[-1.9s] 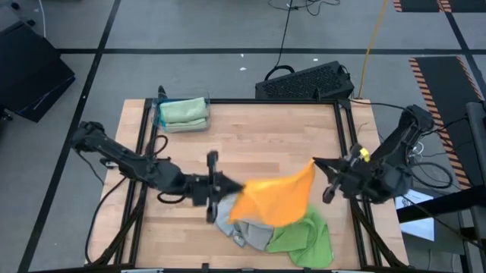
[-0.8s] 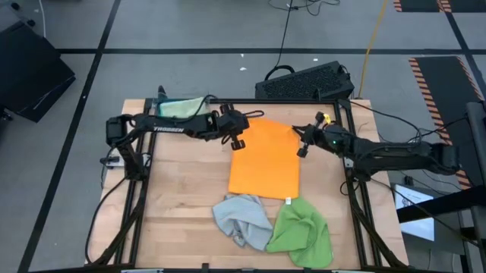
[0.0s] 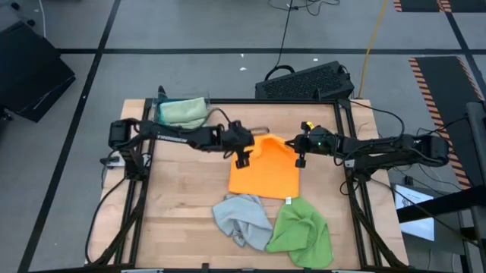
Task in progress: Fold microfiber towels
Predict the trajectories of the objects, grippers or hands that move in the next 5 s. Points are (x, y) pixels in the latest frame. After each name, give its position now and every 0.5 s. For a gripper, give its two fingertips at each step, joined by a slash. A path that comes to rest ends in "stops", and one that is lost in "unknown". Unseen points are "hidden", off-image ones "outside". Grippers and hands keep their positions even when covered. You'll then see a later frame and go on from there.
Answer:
orange microfiber towel: (265, 167) (265, 167) (265, 167) (263, 154) (262, 159) (262, 169) stops
robot's left gripper: (251, 139)/(253, 150) (251, 153)/(251, 159) (252, 153)/(251, 154) (239, 113)/(239, 114) (236, 131)/(236, 132) (235, 162)/(235, 162) (233, 172)/(233, 172) (234, 177)/(234, 178) (234, 179)/(234, 179) (232, 183)/(233, 189) (237, 175)/(238, 183)
robot's right gripper: (285, 143)/(285, 143) (285, 143)/(285, 143) (285, 141)/(285, 141) (287, 117)/(287, 117) (287, 131)/(287, 131) (289, 161)/(289, 161) (292, 177)/(292, 177) (293, 185)/(293, 185) (293, 191)/(293, 190) (292, 191)/(291, 184) (287, 186)/(285, 178)

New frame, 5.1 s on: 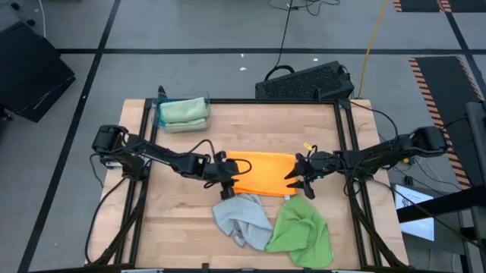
orange microfiber towel: (262, 173) (262, 174) (262, 174) (261, 174) (261, 174) (261, 174) (260, 173) (260, 172) (259, 167) (260, 159) (262, 157)
robot's left gripper: (237, 173)/(238, 180) (235, 188)/(236, 191) (238, 175)/(239, 179) (237, 153)/(239, 163) (234, 151)/(236, 161) (229, 153)/(230, 162) (231, 154)/(231, 154) (230, 150)/(230, 150) (230, 150)/(230, 150) (230, 139)/(230, 139) (234, 143)/(234, 144)
robot's right gripper: (286, 186)/(285, 179) (283, 185)/(283, 182) (281, 180)/(281, 176) (283, 163)/(285, 155) (287, 163)/(289, 154) (288, 161)/(291, 152) (286, 159)/(289, 151) (288, 162)/(291, 154) (286, 161)/(287, 160) (288, 144)/(288, 143) (289, 144)/(289, 143)

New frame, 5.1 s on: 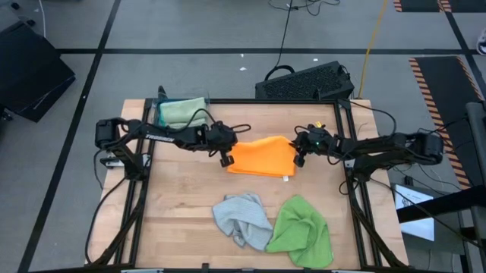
orange microfiber towel: (263, 157) (262, 166) (265, 161) (266, 161) (266, 161) (266, 161) (265, 161) (264, 162) (265, 162) (267, 162) (260, 170)
robot's left gripper: (234, 145)/(234, 145) (235, 161)/(235, 161) (235, 148)/(235, 149) (239, 148)/(239, 148) (240, 147)/(240, 148) (240, 148)/(240, 148) (223, 148)/(228, 160) (224, 155)/(230, 163) (224, 158)/(230, 164) (230, 164)/(230, 164) (242, 168)/(242, 169)
robot's right gripper: (289, 143)/(289, 143) (284, 162)/(285, 162) (292, 152)/(293, 150) (271, 152)/(272, 143) (244, 154)/(244, 144) (240, 149)/(240, 147) (240, 148)/(240, 148) (240, 148)/(240, 148) (239, 148)/(239, 147) (242, 148)/(242, 148) (264, 160)/(264, 160)

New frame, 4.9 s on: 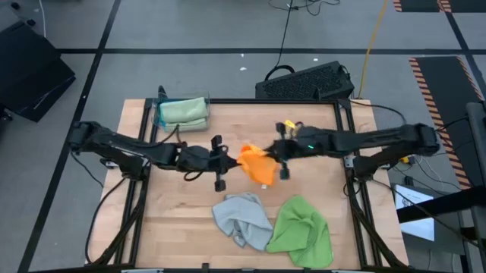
orange microfiber towel: (258, 164) (266, 174) (270, 157) (271, 150) (270, 150) (270, 143) (271, 142) (272, 146) stops
robot's left gripper: (241, 163)/(241, 163) (237, 155)/(238, 155) (248, 133)/(248, 133) (255, 118)/(255, 118) (253, 142)/(253, 142) (251, 117)/(251, 117) (253, 112)/(253, 113) (251, 137)/(251, 137) (250, 143)/(250, 143) (250, 143)/(250, 143) (252, 149)/(252, 155)
robot's right gripper: (259, 154)/(258, 154) (272, 156)/(272, 155) (274, 134)/(274, 134) (279, 127)/(279, 127) (280, 143)/(280, 143) (279, 130)/(279, 130) (282, 124)/(282, 124) (281, 140)/(281, 140) (283, 148)/(283, 148) (284, 157)/(284, 155) (284, 158)/(284, 151)

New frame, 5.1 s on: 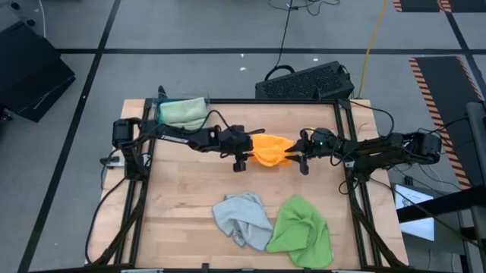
orange microfiber towel: (271, 149) (271, 150) (272, 151) (273, 152) (273, 151) (273, 151) (273, 150) (272, 145) (270, 136) (270, 141) (270, 146)
robot's left gripper: (253, 148)/(253, 155) (251, 150)/(251, 156) (253, 155)/(253, 155) (255, 155)/(255, 155) (254, 154)/(254, 155) (254, 149)/(254, 158) (256, 154)/(256, 155) (256, 123)/(256, 123) (255, 115)/(255, 115) (254, 124)/(254, 125) (254, 143)/(254, 143)
robot's right gripper: (284, 157)/(284, 152) (285, 156)/(285, 155) (284, 165)/(283, 158) (283, 174)/(283, 164) (279, 170)/(279, 167) (279, 168)/(279, 167) (279, 166)/(279, 166) (286, 131)/(286, 131) (289, 111)/(289, 111) (283, 118)/(283, 118) (283, 132)/(283, 132)

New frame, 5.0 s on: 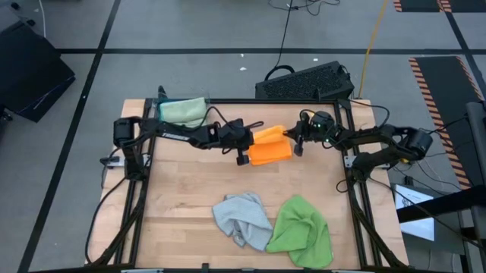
orange microfiber towel: (270, 146) (269, 147) (269, 147) (268, 149) (269, 149) (270, 150) (270, 152) stops
robot's left gripper: (254, 143)/(254, 143) (256, 146)/(256, 146) (256, 154)/(256, 156) (257, 158)/(256, 165) (260, 153)/(261, 160) (258, 151)/(258, 155) (255, 145)/(256, 148) (252, 135)/(258, 142) (254, 134)/(260, 142) (255, 137)/(261, 145) (253, 144)/(256, 150)
robot's right gripper: (283, 132)/(283, 132) (286, 143)/(286, 143) (285, 150)/(285, 149) (288, 155)/(288, 147) (281, 153)/(281, 151) (284, 162)/(284, 162) (284, 156)/(285, 155) (284, 145)/(285, 142) stops

